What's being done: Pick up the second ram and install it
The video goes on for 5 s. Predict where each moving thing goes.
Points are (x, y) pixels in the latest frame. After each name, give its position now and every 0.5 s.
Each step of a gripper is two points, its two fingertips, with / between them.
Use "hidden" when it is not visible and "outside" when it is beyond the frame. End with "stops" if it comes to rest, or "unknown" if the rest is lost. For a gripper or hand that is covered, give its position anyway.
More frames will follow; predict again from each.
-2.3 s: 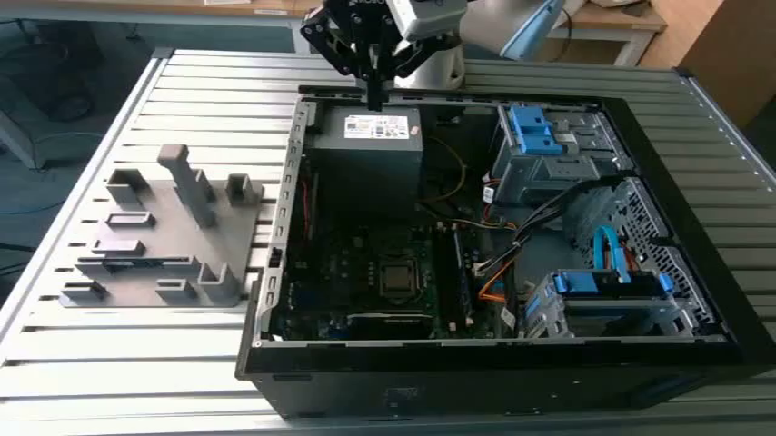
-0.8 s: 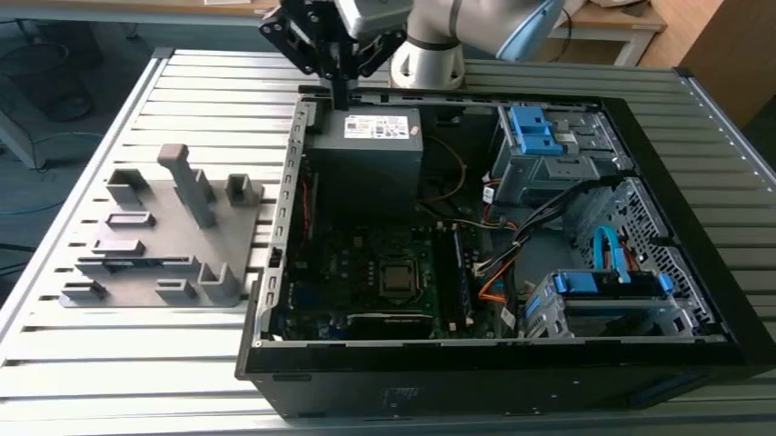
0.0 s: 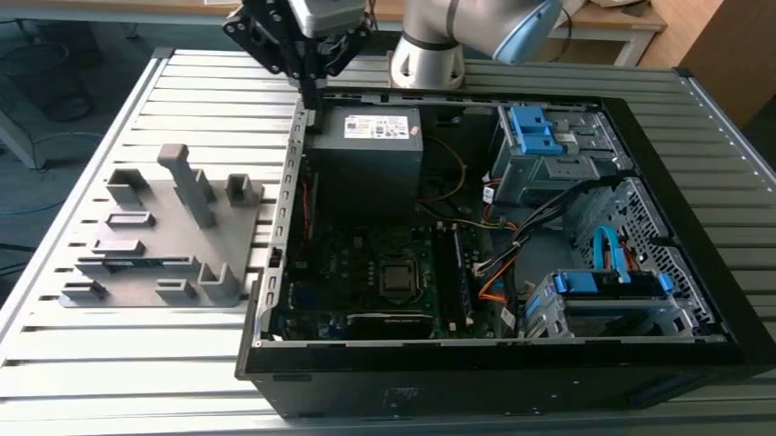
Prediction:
gripper: (312, 103)/(312, 103) (298, 103)/(298, 103) (289, 103)/(289, 103) (279, 103)/(279, 103) (271, 103)/(271, 103) (262, 104)/(262, 104) (252, 104)/(252, 104) (242, 104)/(242, 104) (234, 104)/(234, 104) (224, 104)/(224, 104) (214, 104)/(214, 104)

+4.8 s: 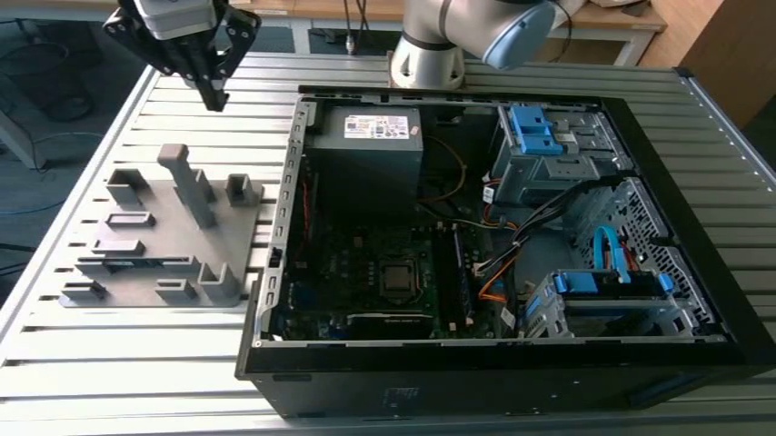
gripper: (217, 104)/(217, 104) (209, 105)/(209, 105) (201, 105)/(201, 105) (193, 106)/(193, 105) (184, 106)/(184, 106) (178, 112)/(178, 112) (172, 119)/(171, 119) (161, 124)/(161, 124) (149, 127)/(148, 127) (138, 128)/(138, 128) (126, 129)/(126, 129)

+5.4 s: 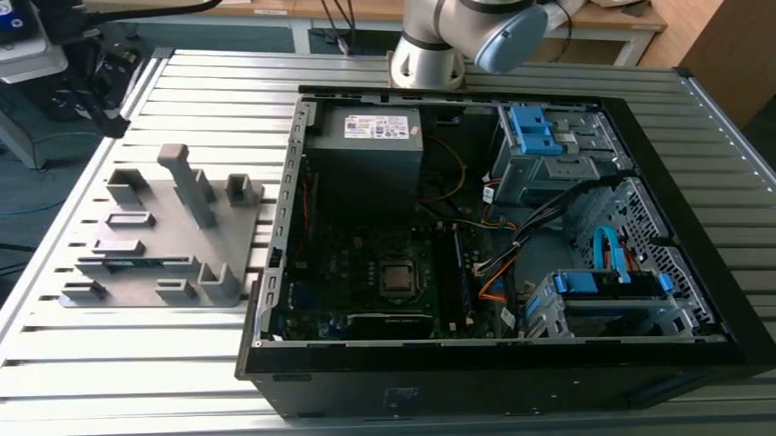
gripper: (117, 131)/(117, 131) (107, 132)/(107, 132) (98, 134)/(98, 134) (95, 140)/(95, 140) (93, 148)/(93, 148) (94, 159)/(94, 159) (96, 171)/(96, 171) (99, 174)/(99, 174) (104, 179)/(104, 179) (107, 183)/(106, 183) (109, 191)/(109, 191)

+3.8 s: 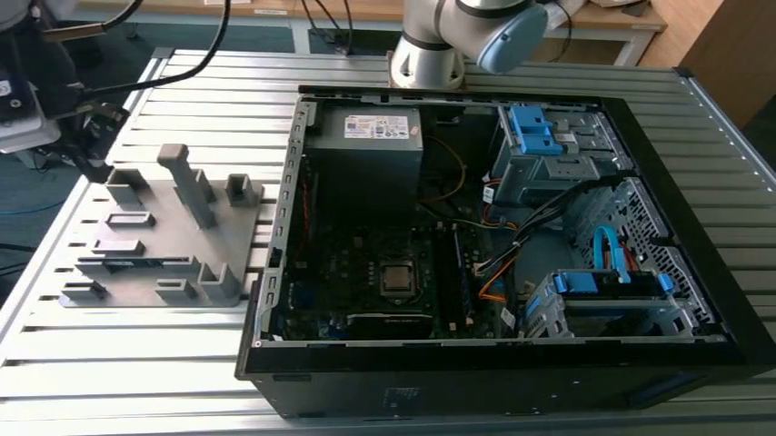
gripper: (102, 176)/(102, 176) (106, 181)/(105, 181) (109, 187)/(109, 187) (110, 198)/(110, 198) (120, 206)/(120, 206) (123, 215)/(122, 215) (124, 225)/(124, 225) (126, 234)/(125, 234) (130, 239)/(130, 239) stops

